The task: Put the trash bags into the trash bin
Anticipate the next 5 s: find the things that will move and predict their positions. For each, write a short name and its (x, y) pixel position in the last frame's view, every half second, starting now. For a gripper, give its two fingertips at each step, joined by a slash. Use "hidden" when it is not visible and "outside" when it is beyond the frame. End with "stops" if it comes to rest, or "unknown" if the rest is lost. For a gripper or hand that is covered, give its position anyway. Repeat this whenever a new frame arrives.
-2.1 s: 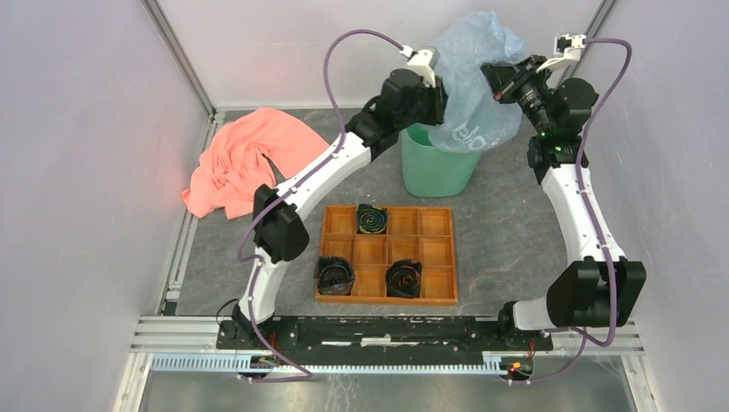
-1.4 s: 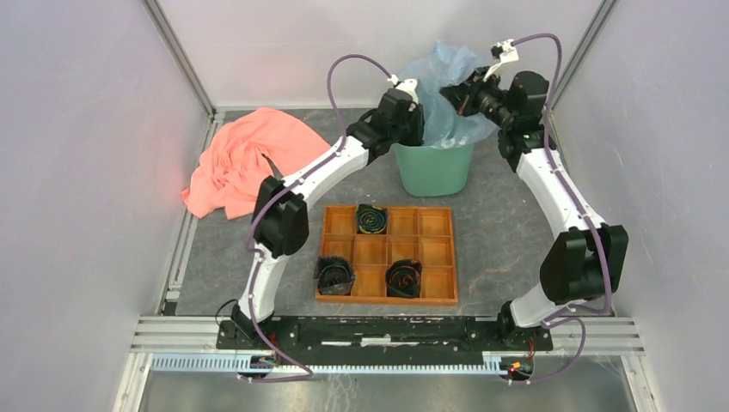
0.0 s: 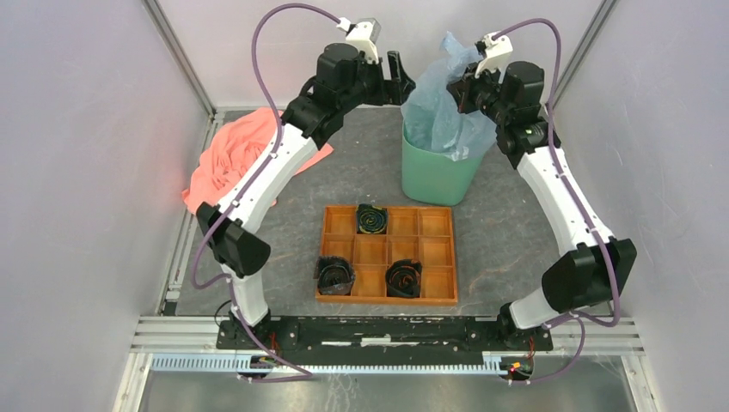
translucent blue trash bag: (449, 105) (458, 102) (453, 110) (449, 105) (450, 101) (449, 111) (444, 118) (439, 118) (419, 117) (406, 117) (399, 117)
green trash bin: (442, 150) (442, 150) (437, 150) (437, 150) (438, 150) (439, 152) (435, 152) (431, 151) (410, 151) (399, 150) (396, 149)
robot's left gripper: (386, 82)/(414, 84) (429, 96)/(438, 97) (439, 137)/(440, 138) (422, 119)/(445, 124) (459, 134)/(481, 144) (443, 139)/(451, 140) (406, 121)/(436, 128) (386, 129)/(402, 132) (366, 131)/(366, 131) (349, 132)/(362, 133) (345, 107)/(371, 104)
robot's right gripper: (449, 85)/(449, 85) (457, 79)/(457, 79) (447, 93)/(447, 93) (442, 79)/(442, 79) (443, 71)/(443, 71) (441, 106)/(441, 106) (443, 120)/(443, 120) (443, 121)/(443, 121) (417, 115)/(417, 115) (399, 114)/(399, 114) (393, 113)/(393, 113)

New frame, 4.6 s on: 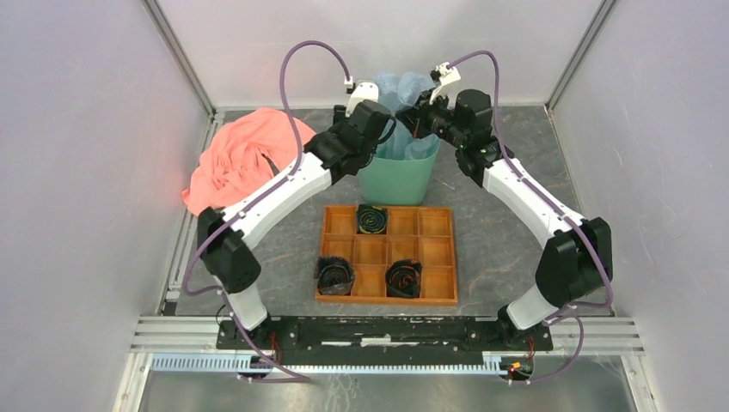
translucent blue trash bag: (404, 117) (398, 117) (398, 117) (398, 116) (394, 118) (389, 122) (386, 126) (393, 127) (391, 126) (395, 127) (399, 128)
robot's left gripper: (343, 133)/(363, 134) (350, 94)/(375, 86) (366, 89)/(391, 76) (366, 96)/(366, 96) (353, 105)/(353, 105) (357, 111)/(357, 111) (348, 125)/(348, 125) (303, 131)/(303, 131) (296, 139)/(296, 139) (320, 144)/(320, 144) (318, 144)/(318, 144)
robot's right gripper: (397, 114)/(397, 114) (391, 114)/(391, 114) (390, 113)/(390, 113) (395, 130)/(414, 118) (411, 125)/(443, 108) (381, 144)/(401, 133) (411, 128)/(411, 128) (492, 128)/(492, 128) (494, 126)/(494, 126) (461, 147)/(494, 140) (437, 147)/(462, 152)

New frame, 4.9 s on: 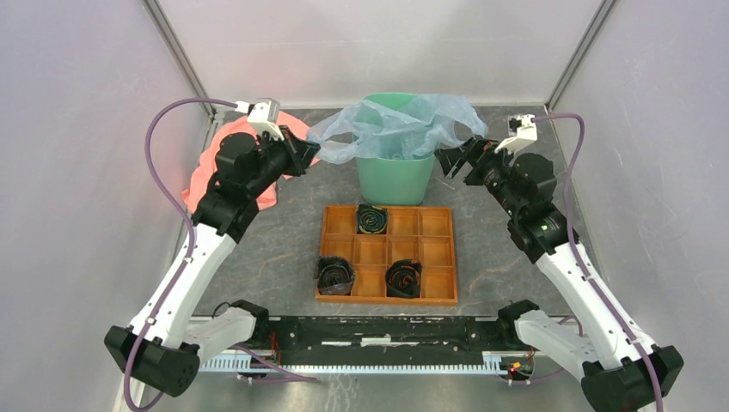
translucent blue trash bag: (399, 127) (399, 128) (399, 129) (400, 130) (398, 131) (394, 132) (392, 133) (393, 135) (392, 137) (390, 140) (391, 144)
robot's left gripper: (318, 145)/(318, 145) (314, 144)/(314, 144) (314, 150)/(314, 150) (311, 152)/(311, 152) (307, 139)/(307, 139) (308, 141)/(310, 141) (304, 157)/(324, 148) (333, 155)/(338, 145) (335, 166)/(335, 166) (338, 172)/(338, 172) (331, 180)/(338, 176)
robot's right gripper: (437, 149)/(464, 152) (450, 141)/(465, 151) (439, 141)/(457, 157) (446, 148)/(446, 148) (442, 163)/(442, 163) (445, 170)/(445, 170) (443, 172)/(443, 172) (443, 171)/(443, 171) (444, 178)/(444, 178) (443, 176)/(443, 176) (445, 188)/(465, 181)

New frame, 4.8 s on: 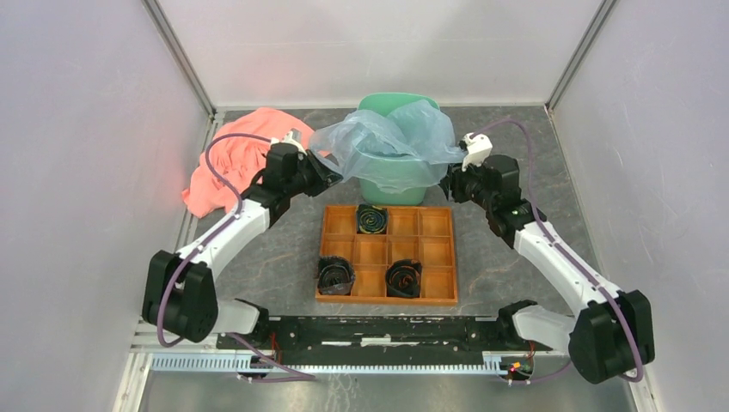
robot's left gripper: (340, 177)/(340, 177) (301, 189)/(322, 180) (305, 148)/(331, 141) (322, 127)/(349, 128) (333, 133)/(352, 133) (339, 123)/(342, 123) (337, 109)/(337, 109) (339, 108)/(339, 108) (342, 103)/(342, 103) stops
robot's right gripper: (439, 182)/(450, 178) (462, 185)/(495, 172) (452, 166)/(483, 139) (450, 168)/(474, 135) (455, 149)/(474, 130) (449, 131)/(469, 114) (436, 100)/(436, 100) (413, 138)/(413, 138) (430, 105)/(434, 105) (442, 114)/(466, 95) (441, 103)/(441, 103)

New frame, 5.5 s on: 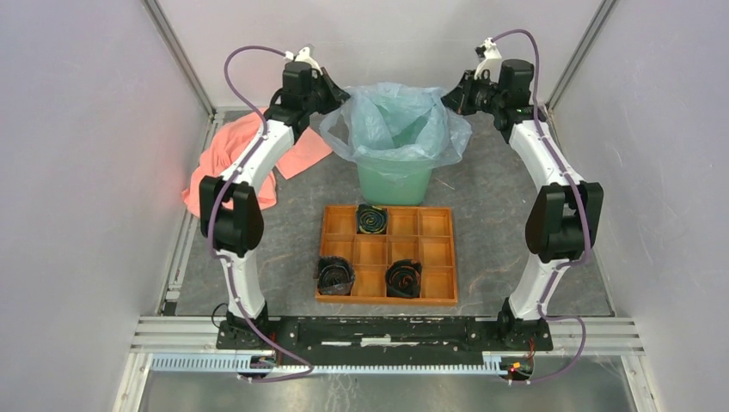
robot's left gripper: (348, 95)/(348, 95) (347, 122)/(347, 122) (301, 125)/(323, 115) (330, 169)/(337, 165) (343, 180)/(343, 179) (341, 182)/(342, 181) (339, 182)/(344, 180) (340, 181)/(344, 178) (340, 180)/(346, 177) stops
robot's right gripper: (440, 100)/(441, 100) (438, 129)/(445, 128) (461, 124)/(490, 120) (448, 167)/(460, 166) (442, 178)/(452, 177) (463, 164)/(493, 160) (404, 96)/(435, 79) (407, 124)/(416, 119) (387, 129)/(401, 121) (368, 142)/(381, 136) (403, 125)/(420, 117)

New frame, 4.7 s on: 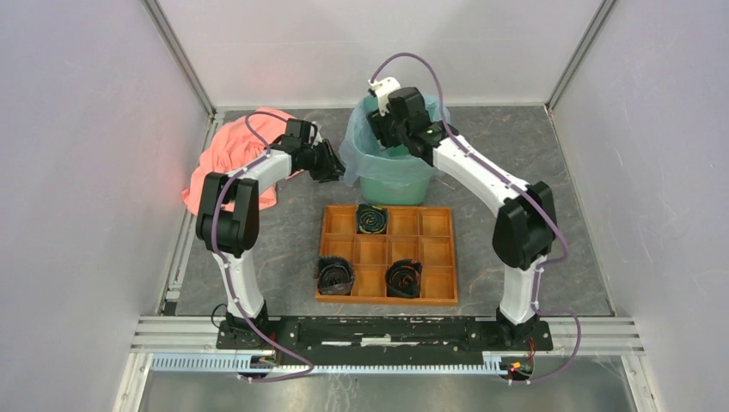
translucent blue trash bag: (395, 139) (395, 138) (395, 136) (396, 137) (395, 137) (390, 138) (384, 137) (381, 135) (380, 134) (390, 132) (451, 111)
green trash bin: (395, 149) (396, 149) (396, 148) (396, 148) (395, 148) (390, 148) (384, 148) (381, 147) (381, 145) (391, 143) (453, 124)
robot's left gripper: (342, 177)/(348, 174) (341, 178)/(349, 173) (340, 179)/(351, 173) (338, 180)/(353, 170) (329, 173)/(350, 162) (305, 149)/(328, 139) (296, 138)/(320, 128) stops
robot's right gripper: (380, 135)/(398, 125) (405, 140)/(419, 133) (396, 147)/(416, 135) (393, 137)/(423, 120) (410, 124)/(444, 107) (440, 134)/(473, 124) (432, 135)/(462, 128) (423, 121)/(448, 117) (414, 125)/(439, 120) (420, 123)/(432, 121) (497, 99)/(497, 99)

